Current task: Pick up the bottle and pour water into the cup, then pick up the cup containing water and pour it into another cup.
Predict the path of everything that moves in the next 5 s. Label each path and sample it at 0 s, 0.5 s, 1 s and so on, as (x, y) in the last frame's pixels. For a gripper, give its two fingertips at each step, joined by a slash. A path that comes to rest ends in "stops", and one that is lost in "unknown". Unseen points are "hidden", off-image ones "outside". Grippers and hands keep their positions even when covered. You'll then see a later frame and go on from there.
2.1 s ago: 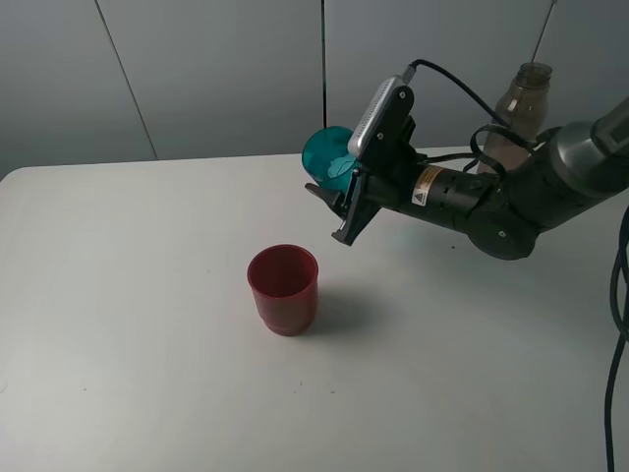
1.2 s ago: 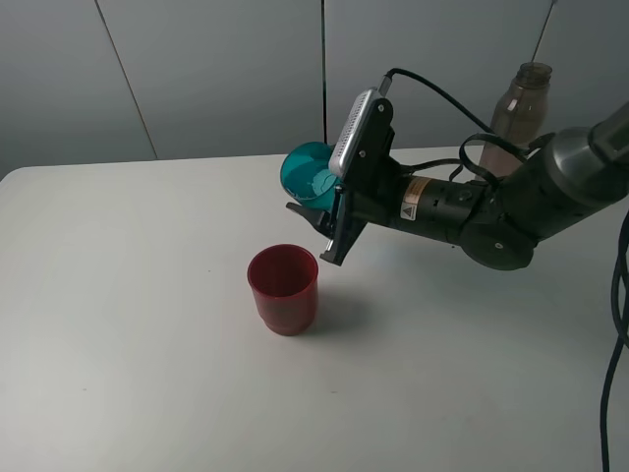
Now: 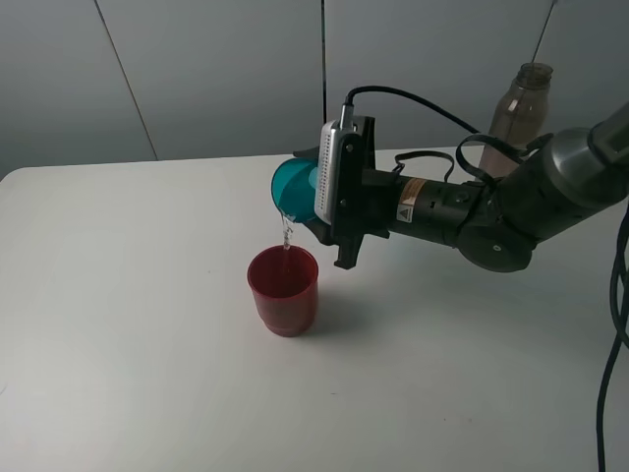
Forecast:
teal translucent cup: (308, 191) (309, 192) (307, 189) (305, 187) (304, 185) (301, 181) (298, 176) (297, 174) (297, 177) (336, 150) (366, 158)
black robot gripper: (296, 219)/(294, 153) (299, 220)/(292, 153) (299, 217)/(289, 149) (295, 212)/(286, 148) (292, 206)/(282, 146) (288, 200)/(275, 145) (285, 195)/(268, 148) (284, 194)/(265, 148) (280, 195)/(271, 140) (306, 171)/(342, 136) (335, 168)/(380, 149)

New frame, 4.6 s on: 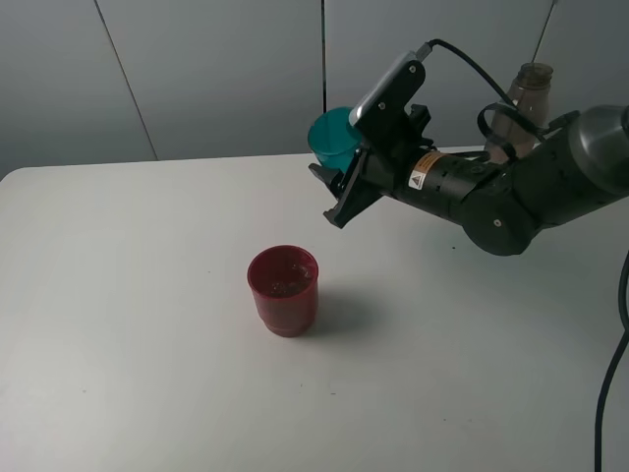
teal translucent cup: (341, 147) (370, 160) (380, 168) (377, 177) (379, 185) (384, 187) stops
black robot gripper: (310, 167)/(352, 136) (338, 168)/(384, 151) (350, 168)/(397, 160) (349, 177)/(395, 171) (352, 184)/(397, 179) (345, 187)/(408, 180) (349, 193)/(415, 186) (369, 207)/(431, 195) (413, 188)/(469, 171) outside outside

